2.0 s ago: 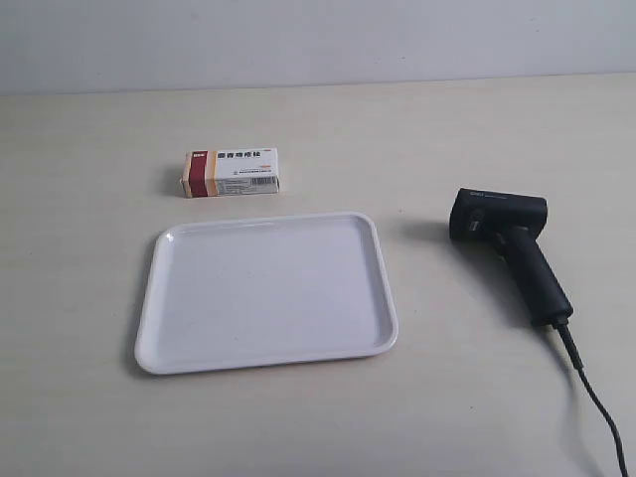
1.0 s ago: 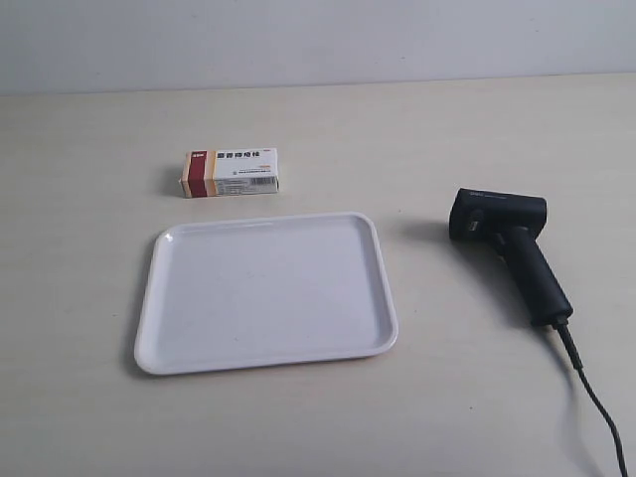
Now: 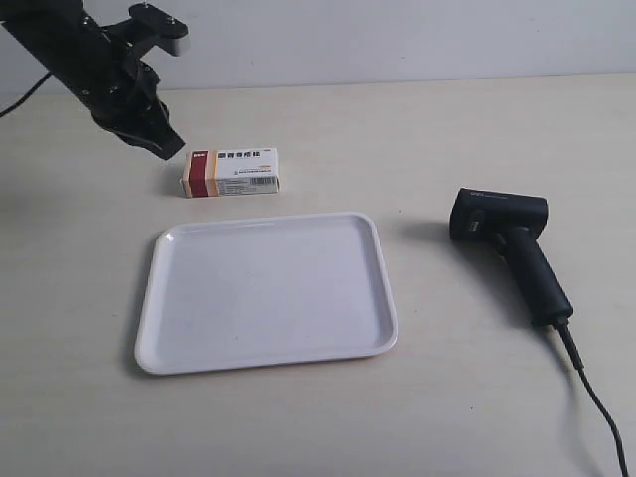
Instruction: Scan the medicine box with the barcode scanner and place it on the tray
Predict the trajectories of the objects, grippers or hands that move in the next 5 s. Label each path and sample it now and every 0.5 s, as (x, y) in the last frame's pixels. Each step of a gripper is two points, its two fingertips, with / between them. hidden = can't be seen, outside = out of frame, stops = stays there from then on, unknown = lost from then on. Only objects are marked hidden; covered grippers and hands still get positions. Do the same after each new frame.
white and red medicine box: (231, 173) (231, 173) (231, 173) (231, 177) (230, 200) (245, 217) (249, 220) (250, 222) (251, 231) (254, 235) (258, 251)
robot's left gripper: (172, 153)/(173, 154) (189, 138)/(219, 189) (222, 150)/(238, 201) (221, 162)/(226, 194) (224, 178)/(220, 213) (245, 211)/(247, 254) (245, 208)/(248, 250) (246, 209)/(250, 252) (237, 235)/(236, 278) (258, 217)/(250, 268) (258, 224)/(256, 272)
robot's right gripper: outside outside outside outside outside (504, 229)/(574, 237) (471, 243)/(540, 239) (484, 248)/(535, 244) (473, 235)/(527, 225) (471, 257)/(523, 244) (482, 254)/(534, 244)

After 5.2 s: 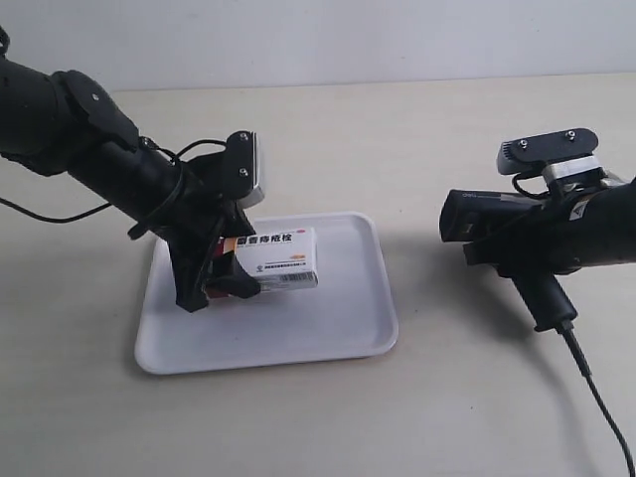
robot's left gripper: (259, 248)/(257, 294) (256, 252)/(265, 293) (252, 176)/(275, 248) (160, 95)/(163, 98) (43, 198)/(47, 201) outside outside outside outside stops
robot's right gripper: (480, 250)/(531, 241) (477, 258)/(527, 251) (471, 222)/(549, 216) outside outside stops

